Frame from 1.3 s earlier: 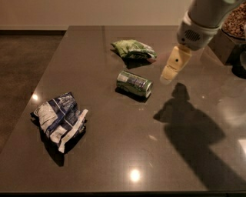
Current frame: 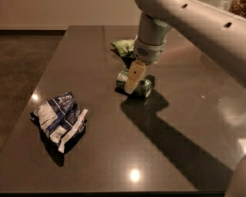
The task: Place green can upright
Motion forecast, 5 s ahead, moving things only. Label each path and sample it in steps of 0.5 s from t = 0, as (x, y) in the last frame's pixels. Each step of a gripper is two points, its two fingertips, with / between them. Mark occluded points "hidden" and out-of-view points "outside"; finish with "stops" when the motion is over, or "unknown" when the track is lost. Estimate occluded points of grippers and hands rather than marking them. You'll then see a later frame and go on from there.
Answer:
green can: (134, 84) (134, 84) (134, 83) (134, 79) (136, 69) (143, 62) (147, 60) (149, 59) (148, 58) (148, 56) (149, 54)
robot gripper: (128, 92)/(140, 70) (128, 96)/(140, 73) (131, 95)/(140, 75) (136, 89)/(140, 72) (140, 78)/(140, 63) (151, 70)/(144, 56) (157, 66)/(146, 53) (159, 64)/(146, 51) (159, 62)/(145, 50) (159, 60)/(144, 48) (160, 56)/(144, 45)

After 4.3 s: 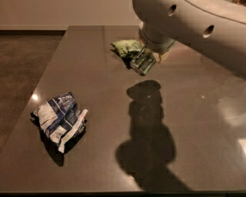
green can: (148, 57) (148, 54) (151, 53) (146, 52) (140, 51) (133, 47) (124, 41) (124, 41) (126, 45) (130, 50) (135, 56)
robot gripper: (159, 62)/(144, 49) (159, 57)/(144, 45) (160, 55)/(145, 44) (148, 49)/(144, 42) (136, 44)/(143, 40) (125, 38)/(139, 37) (115, 33)/(127, 32) (114, 34)/(127, 33) (116, 39)/(129, 37) (119, 47)/(134, 42) (125, 55)/(140, 48)

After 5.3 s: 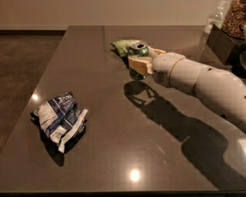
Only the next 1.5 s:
green can: (138, 60) (137, 64) (135, 67) (133, 70)
robot gripper: (129, 60)/(144, 52) (128, 65)/(144, 56) (126, 67)/(141, 59) (123, 71)/(139, 61)

